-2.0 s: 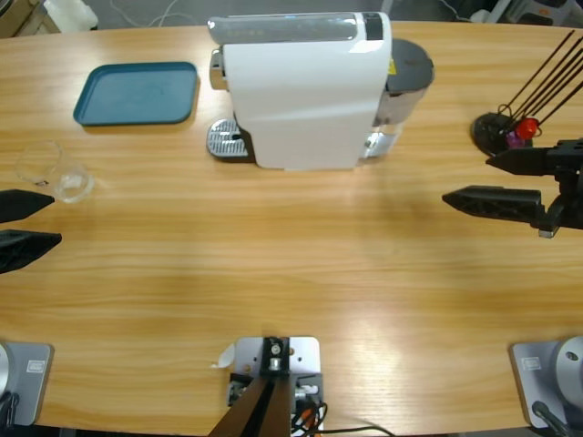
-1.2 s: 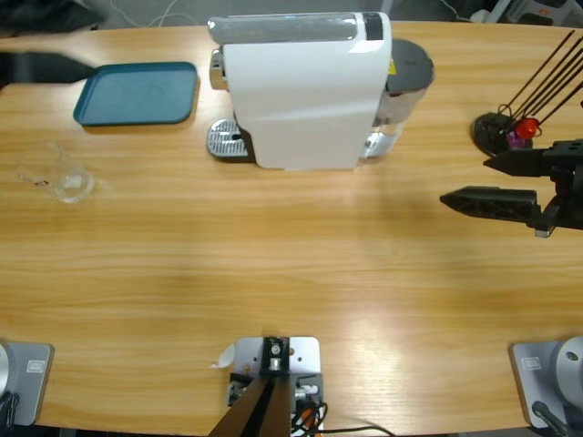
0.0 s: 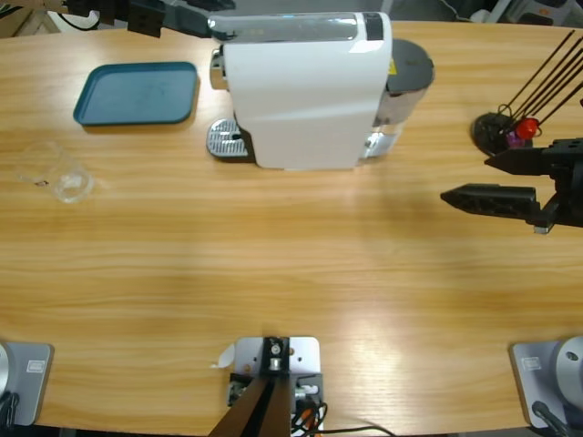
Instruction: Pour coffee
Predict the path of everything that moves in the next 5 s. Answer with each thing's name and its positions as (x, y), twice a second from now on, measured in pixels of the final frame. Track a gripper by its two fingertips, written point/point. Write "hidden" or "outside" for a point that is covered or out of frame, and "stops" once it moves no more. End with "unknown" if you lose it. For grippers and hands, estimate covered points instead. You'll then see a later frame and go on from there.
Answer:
silver coffee machine lever: (282, 28) (282, 28) (346, 7) stops
robot's left gripper: (209, 7)/(209, 7) (202, 14)/(202, 14) outside (142, 55)/(149, 102) (130, 161)/(161, 219) (136, 162)/(167, 217) (135, 169)/(166, 224) (137, 173)/(169, 226) (141, 180)/(173, 231) (130, 175)/(160, 228) (107, 187)/(133, 244)
robot's right gripper: (465, 196)/(505, 164) (463, 196)/(503, 164) (463, 194)/(503, 163) (578, 76)/outside (533, 128)/(572, 129) (531, 137)/(540, 137) (534, 134)/(534, 134) (554, 121)/(554, 121) outside outside outside

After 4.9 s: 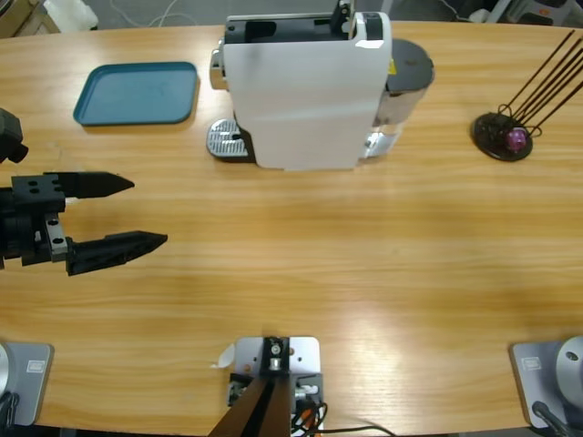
red coffee capsule: hidden (239, 12) (252, 10) (255, 13) hidden hidden hidden hidden hidden hidden hidden
robot's left gripper: (107, 183)/(133, 240) (107, 192)/(133, 247) (108, 193)/(135, 247) (108, 199)/(135, 252) (107, 205)/(134, 258) (105, 204)/(131, 257) (102, 209)/(123, 266) (100, 217)/(120, 274) (100, 223)/(120, 279) (98, 225)/(118, 282) (95, 224)/(114, 281)
robot's right gripper: outside (258, 11)/(258, 11) (271, 12)/(271, 12) (271, 11)/(271, 11) (265, 47)/outside (200, 49)/(200, 49) outside outside outside outside outside

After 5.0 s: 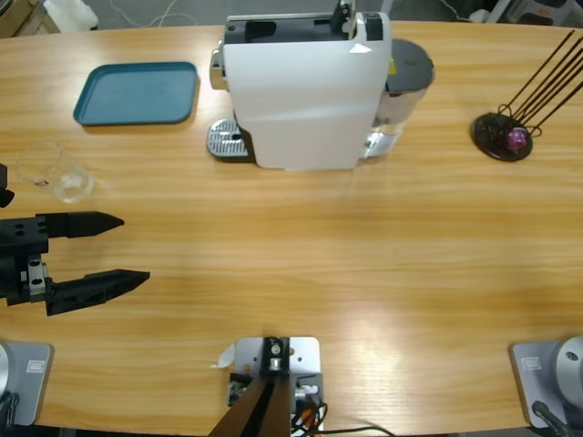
silver coffee machine lever: (346, 7) (333, 7) (319, 6) (301, 5) (291, 17) (282, 28) stops
robot's left gripper: (95, 224)/(114, 281) (95, 224)/(114, 281) (92, 225)/(110, 283) (91, 227)/(109, 286) (91, 229)/(109, 287) (91, 228)/(109, 286) outside/(43, 168) outside/(35, 170) (2, 159)/(62, 154) (12, 154)/(72, 151) outside/(57, 150)
robot's right gripper: outside outside outside outside (241, 7)/(241, 7) (198, 35)/(268, 45) (243, 24)/outside (286, 73)/(350, 31) (280, 78)/(344, 36) (285, 101)/(345, 60) (283, 110)/(341, 70)

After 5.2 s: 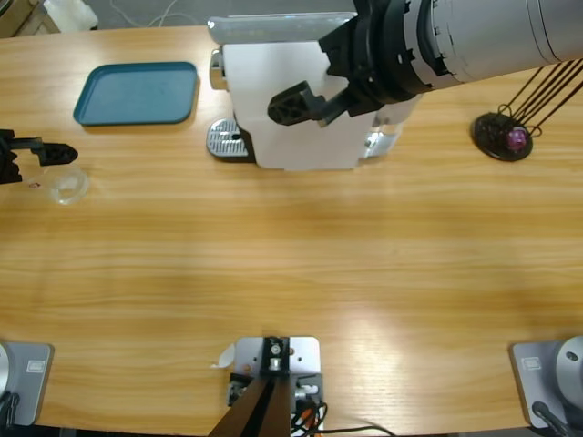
clear glass cup: (51, 174) (43, 175) (41, 176) (41, 176) (45, 174) (107, 141) (175, 117) (209, 120) (219, 123) stops
robot's left gripper: (4, 158)/(64, 155) outside/(45, 140) outside/(34, 155) outside/(44, 162) (27, 164)/(27, 164) (88, 112)/(88, 112) (167, 98)/(167, 98) (207, 105)/(207, 105) (215, 109)/(215, 109) (209, 81)/(219, 117) (207, 91)/(219, 131)
robot's right gripper: (283, 111)/(341, 70) (278, 108)/(336, 69) (279, 112)/(336, 73) (276, 113)/(334, 74) (276, 113)/(334, 74) (281, 123)/(337, 83) (305, 133)/(357, 96) (309, 131)/(361, 96) (337, 102)/(393, 65) (357, 102)/(414, 62) (358, 102)/(415, 63)

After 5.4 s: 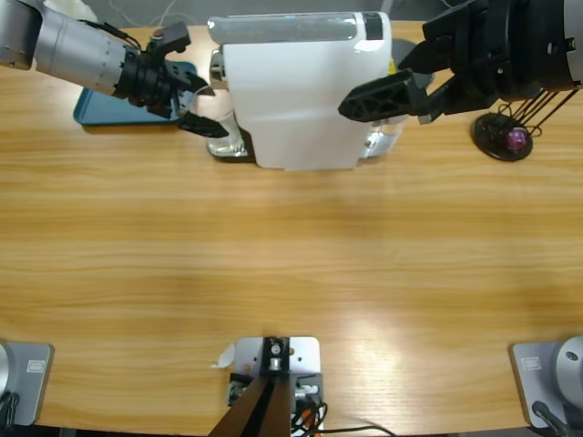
robot's left gripper: (202, 87)/(213, 127) (144, 89)/(154, 137) (109, 132)/(126, 173) (109, 138)/(126, 179) (109, 142)/(126, 183) (110, 145)/(126, 186) (110, 145)/(127, 186) (106, 148)/(122, 190) (90, 151)/(103, 202) (79, 76)/(103, 122) (101, 94)/(124, 135)
robot's right gripper: (359, 104)/(416, 64) outside outside outside (385, 3)/(385, 3) (384, 5)/(384, 5) (383, 11)/(383, 11) outside (438, 167)/(485, 128) (470, 186)/(518, 141) (461, 190)/(509, 147)

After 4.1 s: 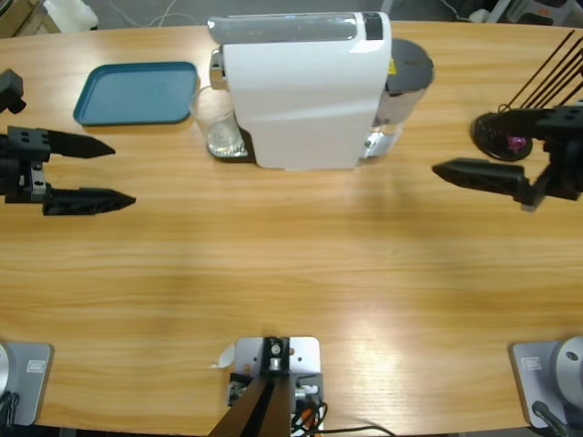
robot's left gripper: (90, 148)/(104, 198) (86, 81)/(110, 125) (102, 94)/(124, 135) (102, 96)/(124, 137) (98, 98)/(120, 140) (98, 98)/(120, 141) (94, 101)/(116, 145) (84, 110)/(105, 155) stops
robot's right gripper: (454, 169)/(501, 126) (468, 186)/(517, 141) (460, 191)/(508, 147) (459, 192)/(505, 149) (456, 191)/(502, 148) (455, 192)/(502, 148) (452, 194)/(499, 150) (450, 197)/(496, 152) (445, 201)/(491, 156) stops

